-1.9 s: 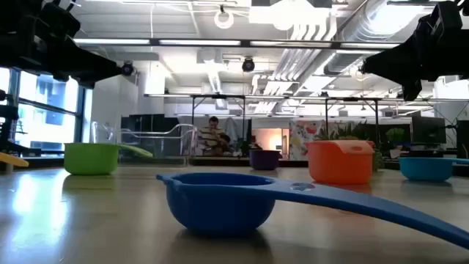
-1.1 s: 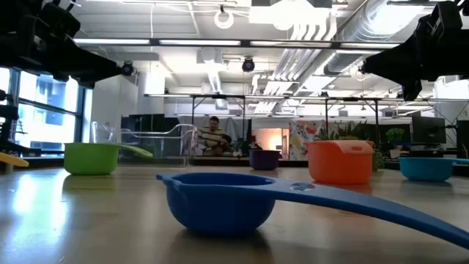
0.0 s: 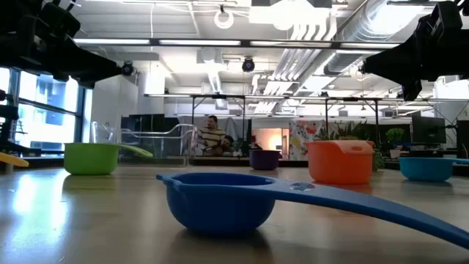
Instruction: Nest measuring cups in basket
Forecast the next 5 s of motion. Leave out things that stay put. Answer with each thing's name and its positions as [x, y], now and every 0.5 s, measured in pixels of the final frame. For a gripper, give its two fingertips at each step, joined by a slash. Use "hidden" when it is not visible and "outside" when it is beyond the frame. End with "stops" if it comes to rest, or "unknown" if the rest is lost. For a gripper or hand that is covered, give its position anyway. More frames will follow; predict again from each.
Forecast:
green measuring cup: [95, 158] [95, 158] [95, 158] [95, 158] [95, 158] [95, 158] [95, 158] [95, 158] [95, 158] [100, 158] [131, 124]
robot's left gripper: [121, 71]/[116, 67] [121, 71]/[116, 67] [121, 71]/[117, 65] [125, 41]/[123, 36] [121, 69]/[118, 66] [101, 107]/[98, 104] [93, 130]/[88, 129] [99, 145]/[94, 146] [101, 152]/[97, 154] [99, 153]/[98, 153] [119, 117]/[119, 117]

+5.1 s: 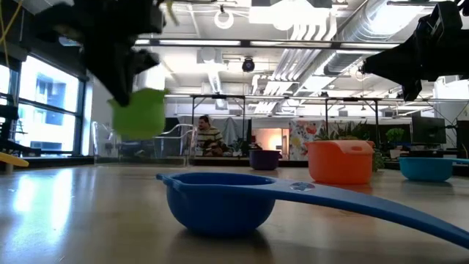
green measuring cup: [138, 115] [196, 51] [250, 0] [283, 13] [312, 44] [320, 86] [326, 109] [331, 117] [327, 125] [321, 134] [319, 142]
orange measuring cup: [340, 161] [340, 161] [340, 161] [340, 161] [340, 161] [340, 161] [340, 161] [340, 161] [333, 161] [324, 161] [320, 160]
robot's left gripper: [129, 104]/[129, 104] [180, 34]/[180, 35] outside outside [304, 38]/[303, 39] [308, 91]/[307, 91] [314, 110]/[314, 110] [319, 115]/[319, 115] [316, 126]/[316, 126] [305, 135]/[305, 135] [306, 134]/[303, 137]

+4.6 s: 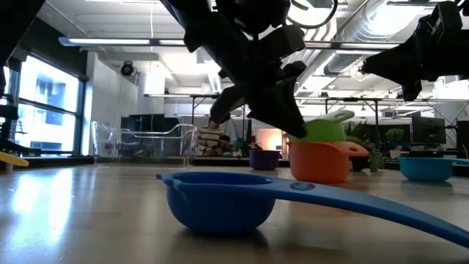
green measuring cup: [320, 136] [319, 144] [319, 152] stops
robot's left gripper: [305, 135]/[305, 135] [305, 134]/[302, 137] [292, 120]/[289, 122] [247, 88]/[243, 87] [216, 26]/[213, 23] [170, 0]/outside outside outside outside outside outside
robot's right gripper: [365, 63]/[363, 68] [365, 63]/[363, 68] [365, 63]/[363, 68] [364, 63]/[363, 69] [364, 64]/[363, 70] [364, 64]/[363, 70] [364, 64]/[363, 70] [365, 43]/[363, 50] outside/[378, 6] outside outside

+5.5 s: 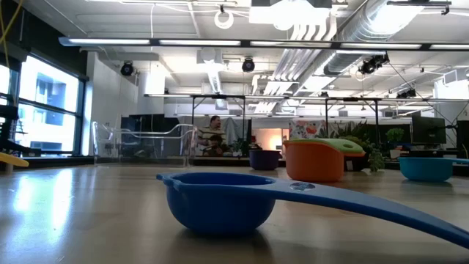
purple measuring cup: [265, 159] [265, 159] [265, 159] [265, 159] [265, 159] [265, 159] [265, 159] [265, 159] [267, 157] [261, 134] [266, 122]
robot's left gripper: outside outside outside outside [121, 1]/outside stops
robot's right gripper: outside outside [268, 53]/[268, 55] [259, 107]/[258, 108] [267, 137]/[264, 137] [270, 153]/[267, 153] [269, 155]/[267, 155] [270, 155]/[268, 155] [267, 152]/[267, 152] [254, 123]/[254, 123] [255, 110]/[255, 110]

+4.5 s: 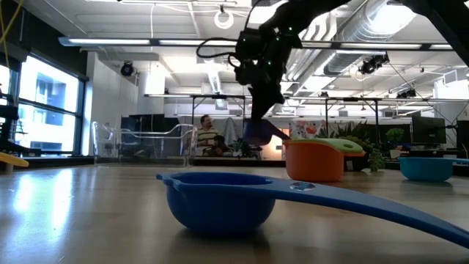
purple measuring cup: [261, 132] [266, 121] [274, 110] [293, 102] [310, 94] [320, 114] [319, 117] [319, 120] [317, 124] [314, 129] [314, 135]
robot's right gripper: [253, 122]/[253, 122] [255, 109]/[255, 109] [256, 99]/[256, 99] [271, 89]/[271, 89] [287, 79]/[287, 79] [294, 99]/[294, 99] [295, 104]/[295, 104] [295, 108]/[295, 108] [294, 110]/[295, 110] [288, 111]/[295, 110] [303, 109]/[309, 108]

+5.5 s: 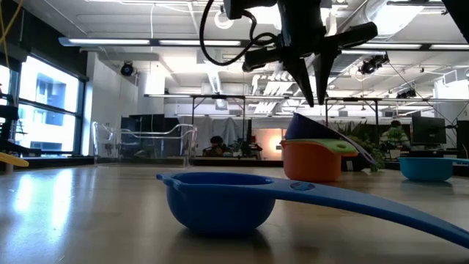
robot's right gripper: [316, 104]/[322, 103] [306, 84]/[311, 84] [309, 74]/[311, 74] [323, 68]/[325, 68] [336, 80]/[338, 82] [335, 83]/[336, 86] [316, 67]/[317, 72] [319, 82]/[317, 89] [317, 121]/[314, 124] [314, 134]/[312, 135] [313, 134]/[313, 135]

